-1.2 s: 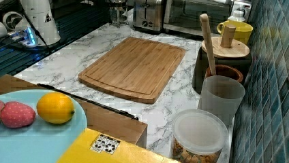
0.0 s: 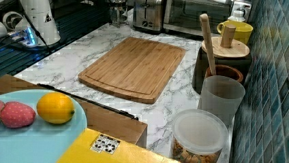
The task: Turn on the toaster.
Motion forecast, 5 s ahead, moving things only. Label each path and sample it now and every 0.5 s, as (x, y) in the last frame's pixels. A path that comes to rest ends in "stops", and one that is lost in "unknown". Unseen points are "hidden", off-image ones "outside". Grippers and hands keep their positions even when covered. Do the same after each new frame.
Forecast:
black toaster lever: (145, 6) (145, 6) (145, 6) (145, 6) (145, 6) (145, 6) (145, 6) (145, 7) (145, 9) (145, 11) (145, 16)

